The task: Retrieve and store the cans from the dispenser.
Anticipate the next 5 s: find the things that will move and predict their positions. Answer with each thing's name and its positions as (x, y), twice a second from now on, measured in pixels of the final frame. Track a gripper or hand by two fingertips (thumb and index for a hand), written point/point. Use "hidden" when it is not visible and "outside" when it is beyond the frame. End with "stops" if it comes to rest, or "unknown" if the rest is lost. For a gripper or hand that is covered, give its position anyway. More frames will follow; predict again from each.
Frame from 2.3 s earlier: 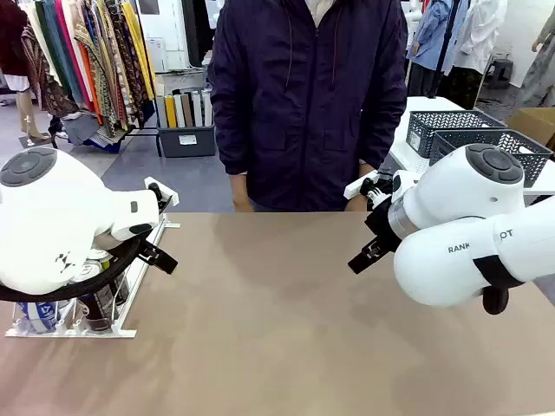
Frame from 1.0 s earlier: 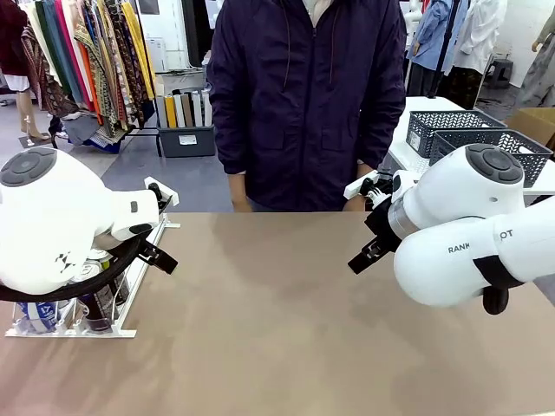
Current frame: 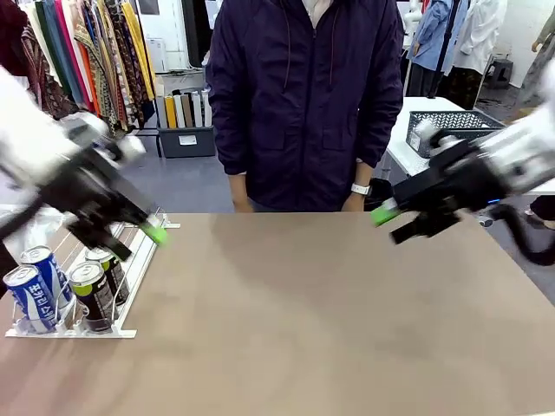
dark gray perforated basket: (491, 159) (491, 159) (491, 159) (491, 157) (494, 153) (476, 193) (458, 233) (447, 257) stops
hand on the left: (253, 218)/(247, 231) (349, 188)/(350, 201) (446, 157)/(453, 171) (467, 149)/(483, 159) (439, 144)/(458, 154) (417, 167)/(428, 182) (395, 190)/(398, 210) (379, 198)/(376, 222) (349, 193)/(344, 219) (286, 205)/(281, 224) (223, 216)/(218, 229)
hand on the right: (342, 214)/(347, 227) (383, 172)/(384, 186) (424, 131)/(421, 146) (440, 131)/(439, 141) (444, 124)/(441, 131) (443, 155)/(447, 158) (443, 186)/(453, 186) (436, 200)/(449, 198) (409, 196)/(419, 199) (362, 206)/(371, 213) (316, 216)/(322, 228)
robot's left gripper: (167, 248)/(136, 261) outside outside outside (18, 192)/outside (84, 252)/(37, 258) (86, 246)/(40, 255) (114, 263)/(67, 271) (113, 283)/(66, 286) (113, 280)/(67, 283) (107, 283)/(74, 284)
robot's right gripper: (391, 243)/(369, 224) (548, 223)/outside outside outside stops

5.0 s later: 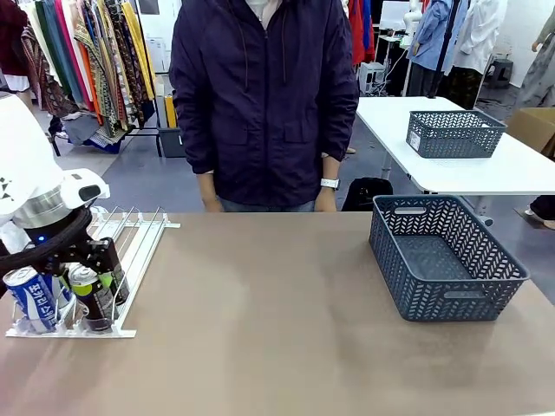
black and lime Pepsi can: (92, 297) (83, 280) (68, 252) (51, 214) (48, 199) (144, 206) (294, 246) (293, 276) (290, 270) stops
black and lime Pepsi can: (108, 274) (103, 281) (96, 292) (93, 296) stops
hand on the left: (223, 216)/(218, 229) (224, 216)/(218, 229) (227, 216)/(221, 230) (250, 216)/(245, 229) (276, 216)/(271, 229) (278, 216)/(273, 229) (269, 216)/(264, 229) (265, 216)/(260, 229) (264, 216)/(258, 229) (263, 215)/(258, 228) (279, 207)/(276, 219)
hand on the right: (316, 216)/(322, 228) (320, 216)/(326, 228) (326, 216)/(332, 228) (344, 215)/(349, 227) (368, 215)/(373, 228) (369, 216)/(374, 228) (354, 214)/(359, 227) (354, 214)/(359, 227) (356, 214)/(362, 227) stops
robot's left gripper: (107, 283)/(74, 284) (106, 284)/(75, 284) (92, 255)/(59, 255) (60, 184)/(20, 184) (61, 180)/(22, 181) (134, 180)/(101, 176) (310, 244)/(284, 233) (307, 269)/(285, 258) (304, 264)/(281, 252) (303, 265)/(278, 251) (302, 230)/(267, 212)

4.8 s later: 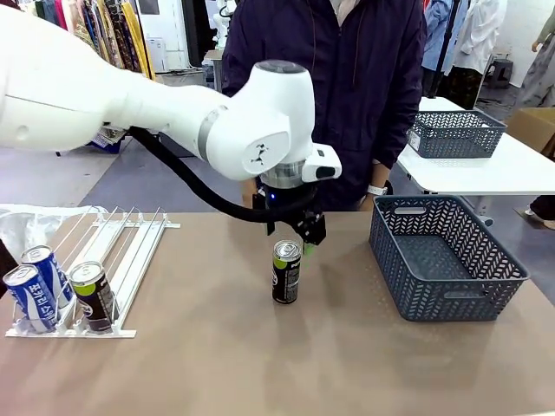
black and lime Pepsi can: (286, 272) (286, 272) (286, 272) (329, 257) (429, 215) (430, 228) stops
hand on the left: (262, 214)/(258, 227) (305, 196)/(304, 208) (297, 240)/(304, 250) (332, 236)/(344, 240) (419, 220)/(436, 208) (400, 230)/(424, 228) (315, 221)/(322, 227) (244, 214)/(239, 227) (234, 216)/(228, 229) (225, 217)/(219, 230) (225, 217)/(219, 230)
hand on the right: (359, 214)/(364, 227) (360, 214)/(365, 227) (361, 213)/(366, 225) (363, 212)/(368, 224) (361, 211)/(366, 224) (357, 212)/(363, 224) (345, 214)/(350, 226) (334, 215)/(339, 228) (330, 216)/(335, 229) stops
robot's left gripper: (307, 253)/(274, 235) (264, 173)/(228, 164) (6, 125)/(9, 160) outside outside outside outside (39, 269)/(8, 260) (75, 255)/(45, 239) (84, 263)/(53, 248) (101, 279)/(64, 269)

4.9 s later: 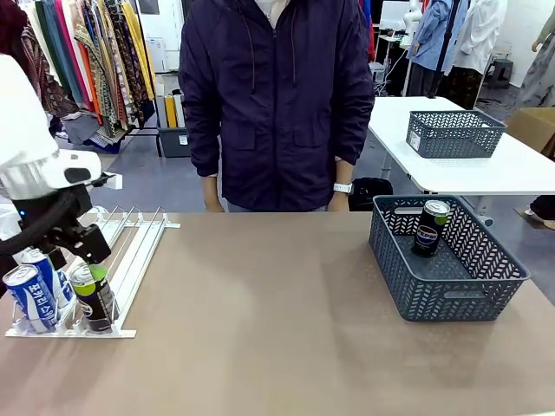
black and lime Pepsi can: (93, 296) (93, 296) (93, 296) (93, 296) (89, 287) (69, 243) (48, 198) (136, 204) (250, 222) (287, 253) (281, 270)
hand on the left: (225, 217)/(219, 230) (228, 218)/(222, 231) (244, 217)/(238, 230) (256, 217)/(250, 230) stops
hand on the right: (328, 216)/(333, 229) (326, 216)/(331, 229) (344, 216)/(349, 229) (356, 217)/(362, 230) stops
robot's left gripper: (99, 277)/(64, 266) (106, 290)/(67, 281) (108, 294)/(69, 285) (112, 295)/(81, 288) (110, 294)/(84, 288) (90, 242)/(62, 235) (64, 182)/(32, 177) (71, 186)/(40, 180) (243, 206)/(218, 195) (312, 260)/(291, 247) (295, 273)/(274, 259)

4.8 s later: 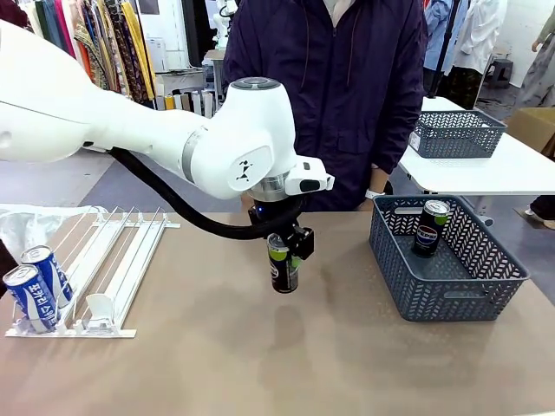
black and lime Pepsi can: (283, 263) (277, 281) (277, 285) (277, 285) (278, 285) (281, 287) (389, 225) (416, 232) (417, 248) stops
hand on the left: (258, 216)/(253, 229) (258, 216)/(253, 229) (258, 216)/(253, 229) (281, 207)/(280, 221) (304, 198)/(306, 212) (292, 248)/(299, 262) (375, 218)/(388, 211) (399, 224)/(414, 220) (364, 211)/(383, 211) (263, 210)/(258, 220) (239, 214)/(233, 226)
hand on the right: (357, 217)/(362, 230) (357, 217)/(362, 230) (357, 217)/(362, 230) (356, 216)/(362, 229) (356, 216)/(361, 229) (356, 214)/(361, 227) (356, 211)/(361, 223) (356, 209)/(361, 221) (355, 207)/(360, 219) (335, 216)/(340, 228) (331, 216)/(336, 229)
robot's left gripper: (298, 263)/(277, 250) (292, 282)/(271, 268) (291, 287)/(269, 271) (296, 261)/(265, 241) (214, 152)/(183, 148) outside outside outside outside outside (9, 224)/outside

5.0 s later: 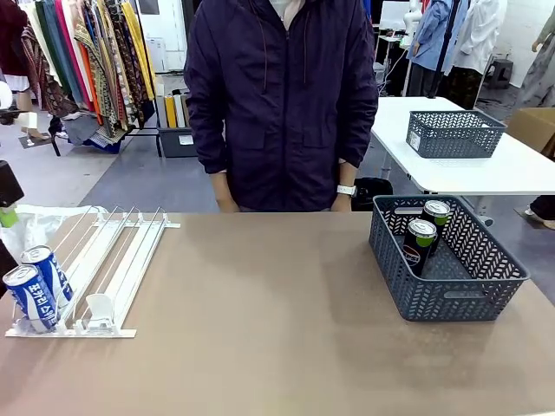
dark gray perforated basket: (448, 257) (448, 257) (448, 256) (448, 256) (476, 199) (482, 167) (493, 158) stops
black and lime Pepsi can: (430, 228) (430, 228) (430, 227) (430, 227) (447, 183) (455, 159) (467, 153) stops
black and lime Pepsi can: (417, 248) (417, 248) (417, 247) (417, 247) (463, 198) (483, 167) (498, 157) stops
blue and white drink can: (31, 299) (31, 299) (31, 299) (31, 299) (31, 299) (31, 299) (32, 299) (29, 296) (17, 278) (2, 253) hidden
blue and white drink can: (47, 277) (47, 277) (47, 277) (47, 277) (47, 277) (47, 277) (47, 277) (48, 277) (43, 286) (34, 299) (34, 299)
hand on the left: (239, 214)/(233, 226) (287, 210)/(283, 228) (334, 205)/(333, 230) (382, 201)/(382, 231) (424, 173)/(439, 190) (460, 155)/(477, 164) (482, 152)/(499, 156) (336, 193)/(339, 203) (243, 217)/(237, 230) (229, 217)/(223, 229) (230, 218)/(224, 231)
hand on the right: (331, 216)/(336, 229) (369, 210)/(377, 219) (408, 205)/(418, 209) (446, 199)/(459, 199) (438, 158)/(452, 157) (433, 137)/(434, 144) (444, 133)/(441, 142) (393, 180)/(395, 188) (346, 209)/(351, 218) (326, 213)/(332, 225) (338, 213)/(345, 221)
robot's left gripper: (9, 224)/outside (11, 223)/outside (9, 268)/outside (23, 284)/outside (45, 285)/(0, 283) (54, 289)/(11, 287) (47, 294)/(15, 292) (42, 296)/(16, 293) (20, 275)/outside outside outside

